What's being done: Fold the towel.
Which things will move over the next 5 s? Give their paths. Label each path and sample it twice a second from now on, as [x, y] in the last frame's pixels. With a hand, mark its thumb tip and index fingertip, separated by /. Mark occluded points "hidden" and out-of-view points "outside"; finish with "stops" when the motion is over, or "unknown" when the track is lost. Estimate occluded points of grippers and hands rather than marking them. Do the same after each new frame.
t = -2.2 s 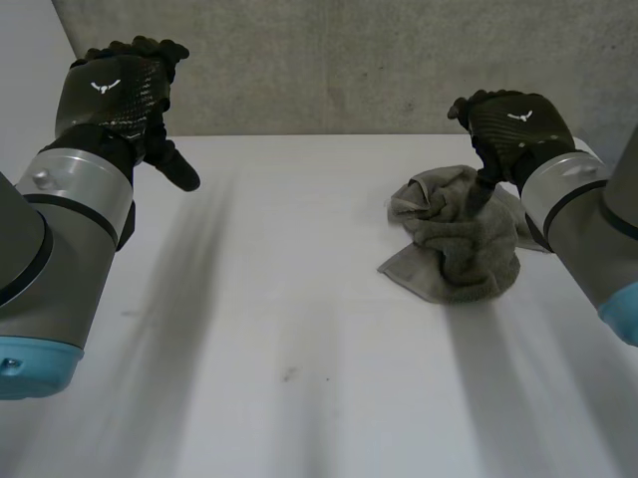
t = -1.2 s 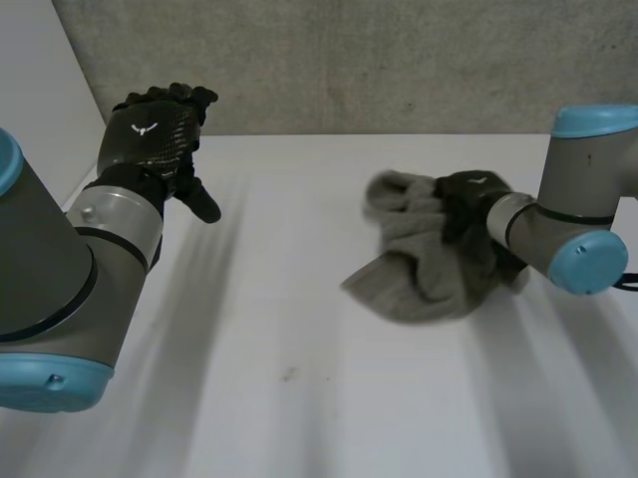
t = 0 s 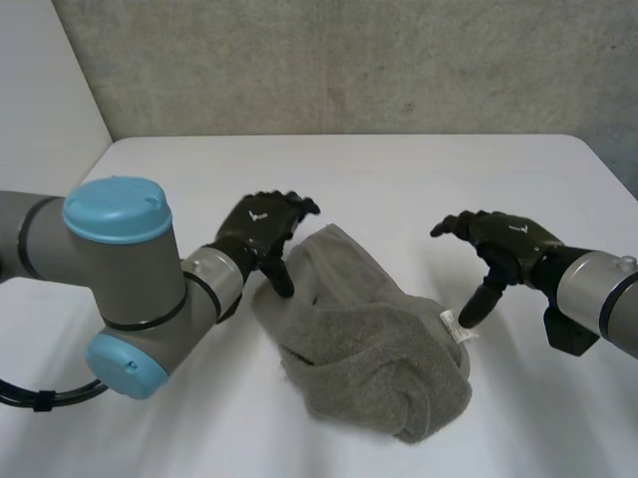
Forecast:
gray towel: [363, 344] [357, 317] [326, 220] [321, 320] [328, 320] [330, 322] [311, 326] [292, 330] [276, 311] [277, 199] [297, 165]
left robot hand: [287, 292]/[316, 210] [278, 319]/[312, 275] [245, 250]/[257, 214] [282, 412]/[307, 356] [343, 373]/[374, 317] [375, 339]/[408, 285] [284, 327]/[311, 282] [194, 315]/[214, 279] [115, 276]/[126, 247] [84, 129]/[76, 96] [97, 72]/[89, 42]
right robot hand: [466, 322]/[434, 234] [443, 335]/[411, 263] [411, 189]/[383, 151] [411, 338]/[378, 300] [475, 322]/[446, 259] [520, 310]/[495, 230] [487, 314]/[460, 250] [454, 318]/[426, 269] [439, 287]/[410, 251] [495, 114]/[465, 82] [489, 55]/[465, 27]

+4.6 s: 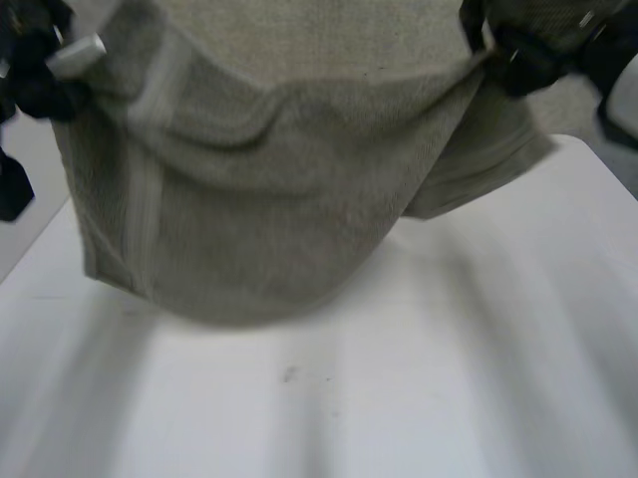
gray towel: [277, 176] [302, 163] [295, 163] [314, 248] [318, 272] [319, 273] [320, 274] [323, 268] stops
left robot hand: [78, 100]/[66, 66] [102, 65]/[94, 37] [113, 124]/[104, 93] [149, 266]/[144, 187] [169, 284]/[186, 188] [170, 282]/[192, 219] [178, 290]/[199, 261] [149, 267]/[162, 237] [129, 261]/[140, 232] [124, 264]/[134, 237] [125, 268]/[135, 240]
right robot hand: [506, 80]/[477, 48] [484, 49]/[462, 21] [433, 142]/[406, 118] [408, 290]/[379, 267] [409, 337]/[378, 313] [411, 350]/[379, 326] [412, 356]/[380, 332] [428, 349]/[397, 310] [457, 347]/[438, 302] [481, 353]/[463, 302] [475, 350]/[455, 306]

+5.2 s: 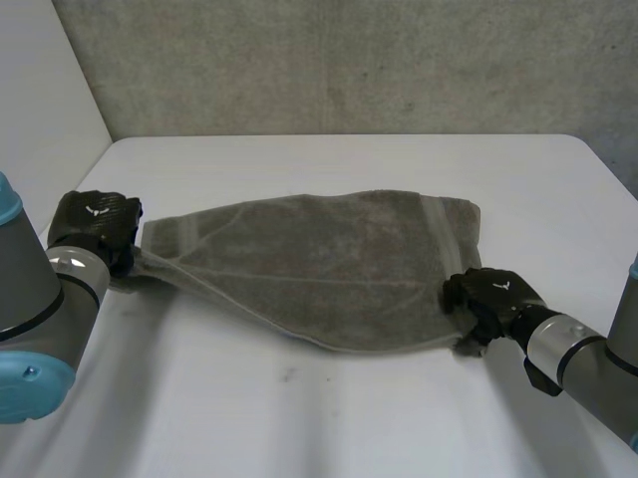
gray towel: [324, 270] [322, 257] [318, 234] [326, 240] [305, 152] [312, 179] [325, 236] [329, 244] [330, 240] [328, 255] [325, 276]
left robot hand: [126, 269]/[135, 241] [123, 263]/[132, 234] [114, 231]/[123, 197] [116, 180]/[125, 143] [118, 135]/[121, 108] [128, 181]/[132, 156] [139, 250]/[147, 224] [142, 264]/[149, 238] [142, 264]/[149, 238] [123, 215]/[130, 190] [100, 154]/[108, 130]
right robot hand: [467, 345]/[448, 308] [491, 305]/[479, 273] [534, 196]/[516, 168] [540, 181]/[512, 159] [491, 155]/[467, 134] [490, 215]/[471, 195] [501, 297]/[488, 276] [516, 308]/[503, 286] [532, 301]/[518, 278] [568, 219]/[548, 196] [609, 118]/[581, 96]

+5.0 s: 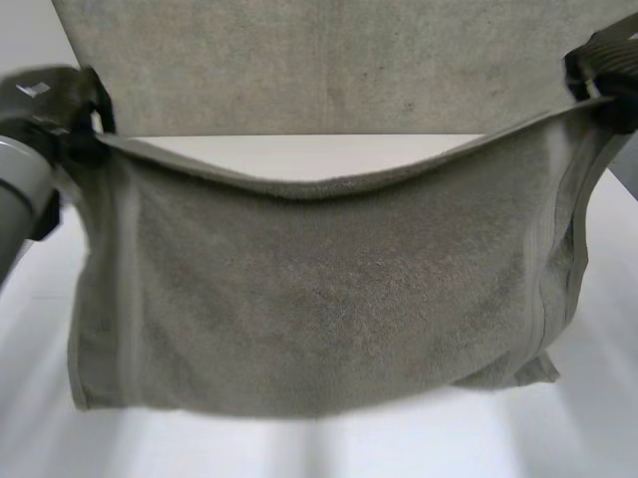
gray towel: [325, 276] [320, 262] [316, 248] [321, 287] [327, 275] [328, 261] [325, 263] [323, 266] [320, 268] [377, 278] [383, 283]
left robot hand: [100, 154]/[108, 130] [115, 207]/[124, 183] [130, 260]/[140, 236] [103, 296]/[121, 273] [145, 247]/[154, 223] [161, 238]/[167, 211] [158, 245]/[160, 195] [156, 253]/[153, 179] [153, 260]/[146, 163] stops
right robot hand: [609, 118]/[581, 96] [565, 182]/[538, 159] [520, 246]/[494, 223] [585, 279]/[554, 256] [502, 229]/[478, 206] [490, 224]/[469, 200] [502, 247]/[483, 223] [514, 270]/[496, 246] [526, 293]/[510, 269] [577, 264]/[562, 240] [430, 217]/[410, 193]

